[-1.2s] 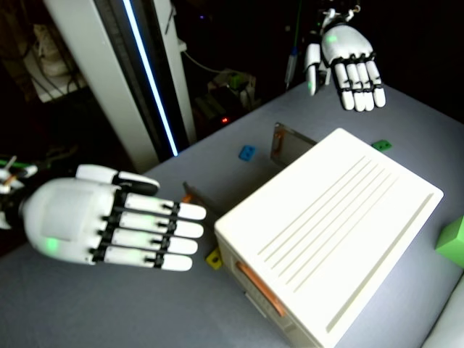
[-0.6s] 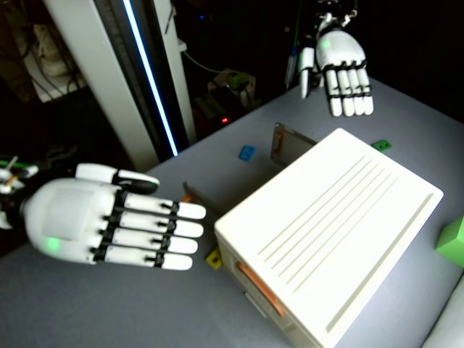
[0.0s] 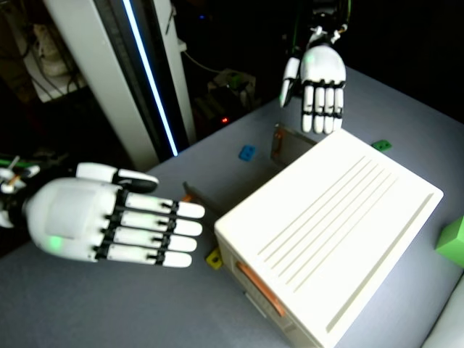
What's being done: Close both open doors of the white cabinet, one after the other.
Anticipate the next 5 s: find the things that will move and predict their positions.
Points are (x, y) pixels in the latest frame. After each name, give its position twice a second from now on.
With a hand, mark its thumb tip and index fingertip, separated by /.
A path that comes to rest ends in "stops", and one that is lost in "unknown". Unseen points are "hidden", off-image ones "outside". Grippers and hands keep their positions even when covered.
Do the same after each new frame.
translucent cabinet door with orange handle: (294, 151) (294, 151) (293, 153) (291, 156) (290, 163) hidden hidden hidden hidden hidden hidden
translucent cabinet door with orange handle: (205, 211) (205, 211) (205, 211) (205, 211) (205, 211) (205, 211) (205, 211) (205, 211) (205, 211) (209, 208) (217, 204)
left robot hand: (157, 182)/(203, 212) (157, 184)/(202, 213) (157, 184)/(203, 213) (158, 185)/(204, 214) (158, 185)/(204, 214) (158, 185)/(203, 214) (155, 185)/(200, 215) (151, 182)/(196, 213) (150, 176)/(195, 204) (152, 170)/(198, 196) (162, 163)/(209, 185)
right robot hand: (282, 106)/(306, 131) (274, 109)/(296, 136) (269, 111)/(290, 140) (265, 113)/(284, 143) (262, 118)/(280, 146) (260, 121)/(276, 150) (259, 122)/(275, 152) (258, 119)/(273, 148) (263, 113)/(280, 142) (280, 107)/(308, 130) (287, 100)/(322, 119)

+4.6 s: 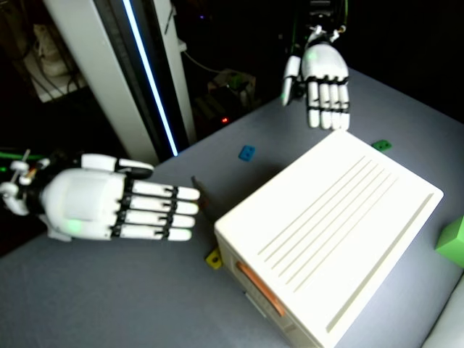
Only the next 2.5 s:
translucent cabinet door with orange handle: (210, 207) (219, 204) (227, 201) (240, 200) hidden hidden
left robot hand: (153, 169)/(199, 194) (164, 162)/(211, 183) (174, 156)/(223, 174) (184, 156)/(233, 173) (194, 158)/(243, 173) (179, 142)/(231, 157)
right robot hand: (284, 105)/(315, 127) (288, 99)/(324, 118) (291, 94)/(331, 110) (291, 94)/(332, 110) (294, 95)/(333, 110) (298, 91)/(342, 103)

